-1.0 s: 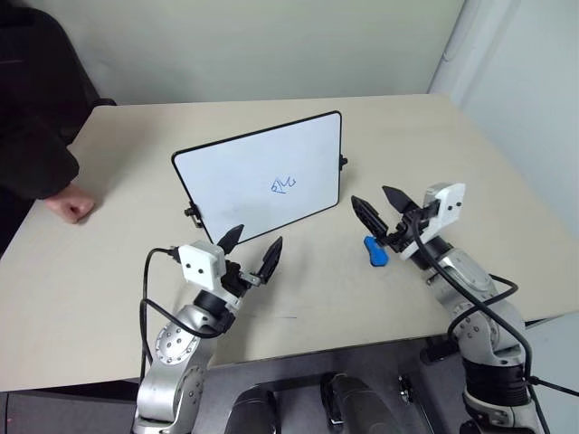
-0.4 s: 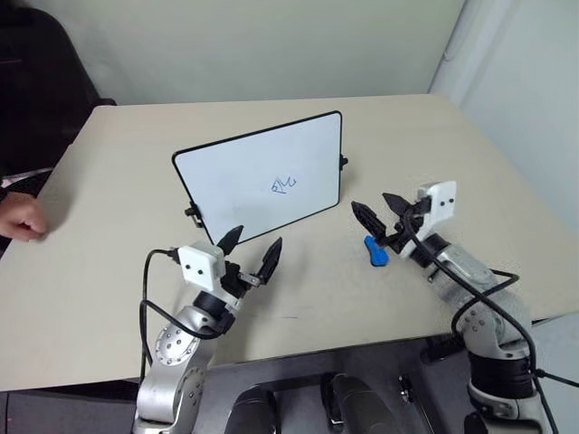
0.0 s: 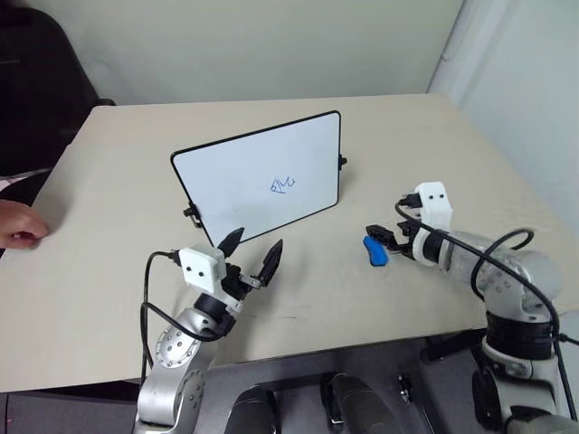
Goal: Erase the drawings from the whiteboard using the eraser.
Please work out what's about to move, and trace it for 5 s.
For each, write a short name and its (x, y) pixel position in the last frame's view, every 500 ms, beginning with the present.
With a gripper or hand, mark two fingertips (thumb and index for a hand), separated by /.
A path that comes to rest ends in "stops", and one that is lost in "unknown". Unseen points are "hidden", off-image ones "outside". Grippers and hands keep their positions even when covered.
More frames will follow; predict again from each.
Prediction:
blue whiteboard eraser: (375, 250) (376, 251) (379, 250) (381, 249) (353, 210) (317, 188) (290, 186) (269, 200) (277, 188) (284, 183) (261, 203)
right gripper: (365, 228)/(397, 224) (363, 251)/(390, 249) (368, 248)/(388, 247) (370, 247)/(387, 246) (344, 208)/(359, 207) (309, 185)/(323, 184) (283, 184)/(296, 182) (264, 199)/(276, 194) (271, 188)/(284, 184) (278, 184)/(290, 178) (256, 203)/(269, 197)
human hand: (31, 242)/(33, 236) (43, 244)/(46, 237) (38, 243)/(42, 237) (16, 248)/(23, 242) (10, 250)/(17, 243) (10, 250)/(16, 243) (7, 253)/(13, 245) (5, 254)/(12, 247) (8, 251)/(15, 245) (3, 254)/(9, 249) (0, 260)/(5, 255)

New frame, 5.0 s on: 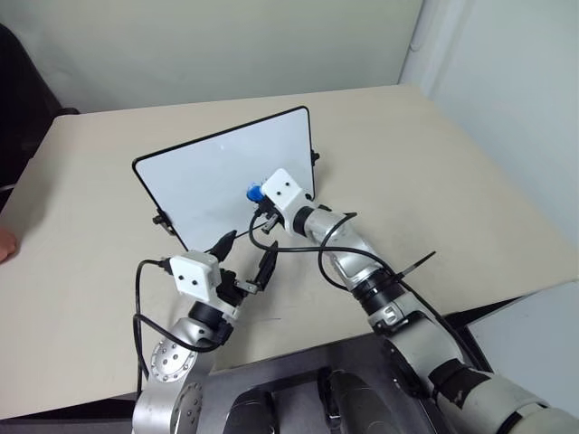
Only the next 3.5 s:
blue whiteboard eraser: (261, 203) (264, 199) (267, 195) (239, 200) (246, 197) (264, 186) (307, 203) (351, 220)
right gripper: (256, 203)/(269, 197) (258, 200)/(271, 194) (261, 196)/(274, 190) (233, 201)/(246, 194) (241, 198)/(253, 192) (257, 187)/(271, 182) (300, 204)/(314, 199) (342, 220)/(357, 216)

